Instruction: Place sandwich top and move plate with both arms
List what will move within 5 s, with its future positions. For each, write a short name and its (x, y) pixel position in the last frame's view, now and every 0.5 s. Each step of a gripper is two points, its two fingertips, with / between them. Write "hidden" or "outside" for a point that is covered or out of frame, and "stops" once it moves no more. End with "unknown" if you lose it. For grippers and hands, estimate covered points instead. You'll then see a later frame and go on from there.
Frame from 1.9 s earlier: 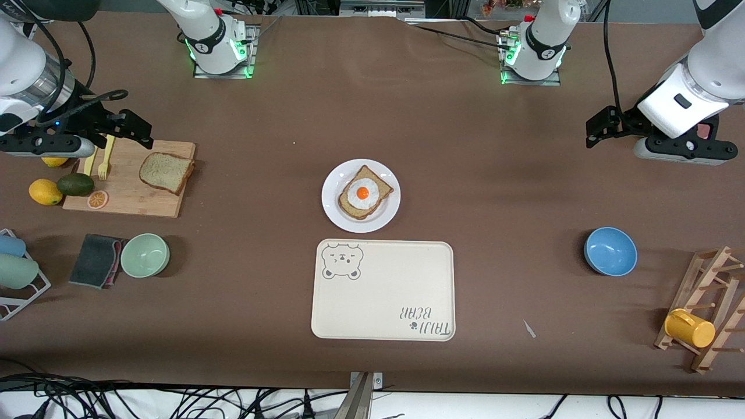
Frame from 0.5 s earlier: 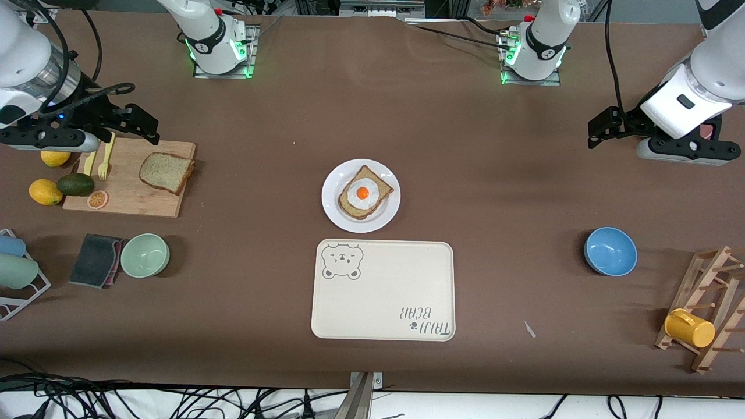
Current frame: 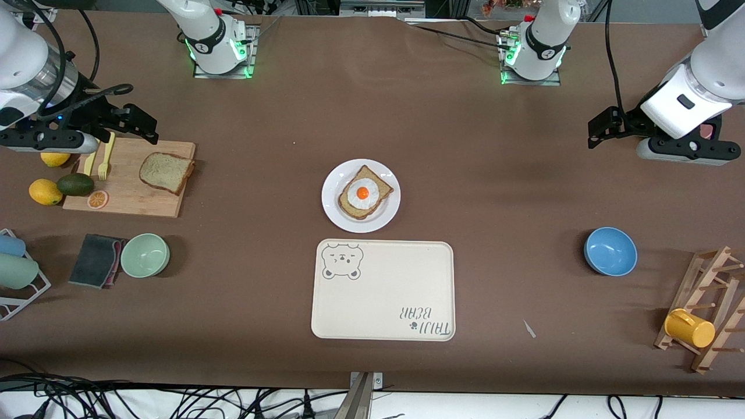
robot's right gripper: (109, 139)/(153, 141) (112, 141)/(155, 143) (112, 142)/(155, 143) (129, 156)/(170, 157) (162, 175)/(199, 177) (164, 175)/(198, 182) (166, 176)/(196, 183) (174, 171)/(197, 177) (181, 170)/(193, 173) (185, 171)/(187, 171) (187, 172)/(189, 172)

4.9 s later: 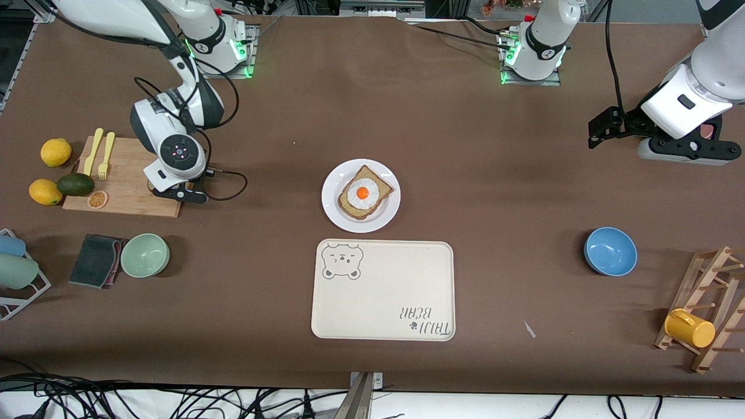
plain bread slice: hidden hidden (283, 193) (316, 199) (358, 203) (362, 201) (363, 198) stops
robot's left gripper: (591, 144)/(636, 149) (591, 144)/(636, 149) (591, 144)/(637, 149) (591, 144)/(637, 149) (591, 144)/(637, 149) (591, 144)/(637, 148) (591, 144)/(637, 148) (591, 144)/(637, 148) (591, 144)/(637, 148) (590, 145)/(635, 150) (552, 145)/(592, 153)
robot's right gripper: (188, 172)/(190, 172) (199, 174)/(201, 175) (254, 173)/(255, 173) (327, 183)/(328, 182) (373, 177)/(374, 176) (367, 181)/(368, 180) (368, 179)/(368, 178) (367, 176)/(375, 171) (353, 182)/(372, 173) (293, 187)/(329, 176) (211, 174)/(252, 173)

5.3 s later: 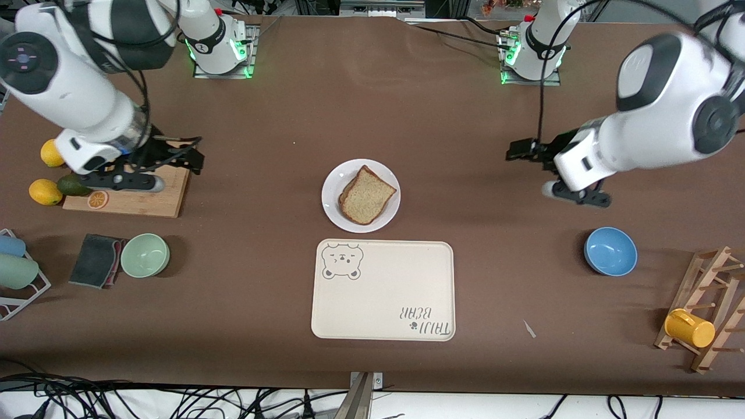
plain bread slice: (368, 196) (368, 196) (368, 196) (368, 196) (368, 196) (368, 196) (368, 196) (367, 196) (368, 196) (379, 201) (393, 226)
white round plate: (361, 196) (361, 196) (361, 196) (361, 196) (361, 196) (361, 196) (361, 196) (361, 196) (362, 196) (370, 201) (383, 226)
bread slice with fried egg: (364, 193) (364, 193) (364, 193) (364, 193) (364, 193) (364, 193) (364, 193) (364, 193) (365, 194) (374, 198) (387, 223)
robot's left gripper: (510, 155)/(544, 164) (441, 193)/(468, 201) (419, 206)/(435, 215) (403, 212)/(412, 218) (397, 208)/(405, 214) (391, 203)/(398, 208) (390, 204)/(396, 208) (388, 203)/(389, 204) (388, 203)/(389, 203) (400, 208)/(401, 208) (417, 231)/(418, 231)
robot's right gripper: (157, 168)/(198, 171) (115, 161)/(157, 163) (104, 155)/(146, 157) (101, 155)/(144, 157) (99, 153)/(142, 155) (86, 152)/(131, 156) stops

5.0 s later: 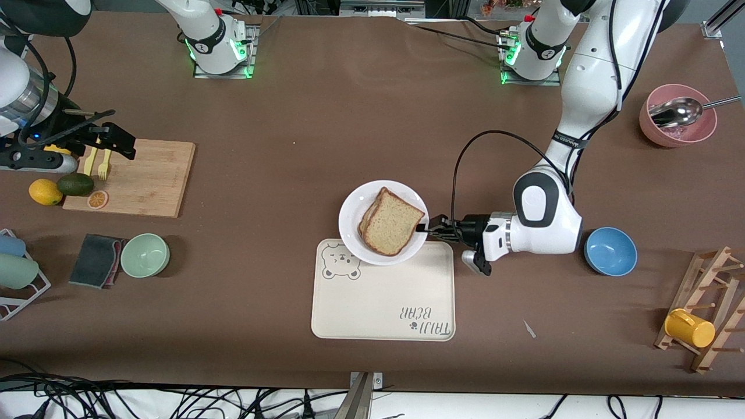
plain bread slice: (392, 222) (398, 267) (400, 294) stops
white round plate: (383, 222) (388, 266) (393, 294) (386, 292) stops
bread slice with fried egg: (387, 219) (391, 263) (396, 289) (389, 288) stops
robot's left gripper: (417, 228)/(418, 229) (424, 269)/(425, 270) (424, 287)/(425, 287) (417, 284)/(418, 284) (418, 285)/(429, 287) (426, 285)/(441, 290) (444, 277)/(463, 285) (477, 254)/(505, 265) (529, 226)/(566, 240) (573, 183)/(619, 195) (607, 167)/(655, 172)

